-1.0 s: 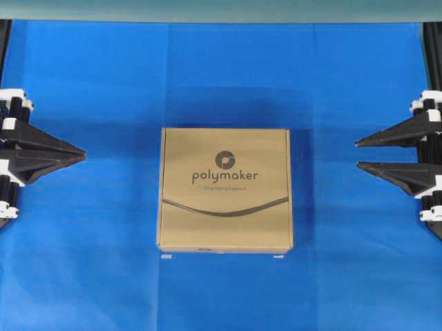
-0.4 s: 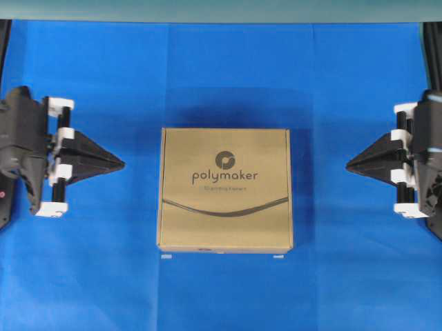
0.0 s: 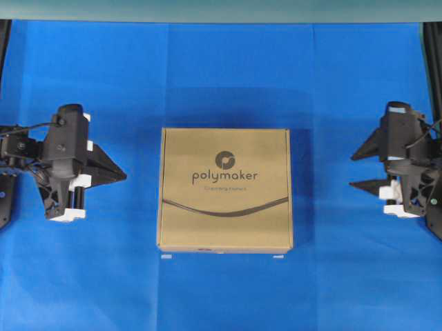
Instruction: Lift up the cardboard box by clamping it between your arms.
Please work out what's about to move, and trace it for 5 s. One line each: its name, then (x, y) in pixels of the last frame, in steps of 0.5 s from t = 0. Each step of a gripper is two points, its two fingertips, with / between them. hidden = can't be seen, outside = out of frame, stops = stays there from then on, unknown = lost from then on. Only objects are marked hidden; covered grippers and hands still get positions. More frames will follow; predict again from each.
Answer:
brown Polymaker cardboard box: (225, 190) (225, 190) (225, 190) (226, 190) (226, 187) (224, 179) (227, 159) (234, 126) (236, 119) (233, 133) (229, 158)
left gripper: (126, 175)/(126, 178) (128, 165)/(128, 202) (139, 165)/(141, 201) (158, 167)/(159, 202) (160, 162)/(159, 199) (153, 150)/(152, 189) (144, 121)/(140, 166) (133, 81)/(128, 134) (132, 74)/(127, 127) (136, 90)/(131, 141) (144, 123)/(141, 166)
right gripper: (351, 158)/(349, 184) (349, 160)/(347, 192) (332, 167)/(330, 202) (302, 171)/(301, 206) (294, 168)/(294, 204) (295, 157)/(297, 196) (312, 131)/(313, 176) (341, 92)/(343, 145) (347, 84)/(349, 139) (333, 105)/(335, 155) (315, 133)/(317, 177)

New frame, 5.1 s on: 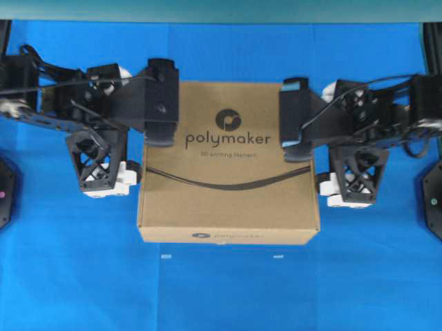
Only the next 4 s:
brown Polymaker cardboard box: (229, 164) (225, 179) (222, 191) stops
left gripper: (146, 131)/(144, 172) (153, 151)/(151, 189) (158, 167)/(157, 204) (161, 171)/(160, 207) (158, 171)/(157, 207) (144, 165)/(143, 201) (129, 161)/(129, 198) (109, 152)/(107, 194) (90, 141)/(86, 184)
right gripper: (311, 140)/(314, 181) (298, 156)/(300, 194) (288, 169)/(289, 205) (288, 172)/(290, 208) (292, 172)/(293, 207) (311, 168)/(309, 202) (327, 162)/(323, 195) (343, 150)/(340, 185) (359, 140)/(358, 177)

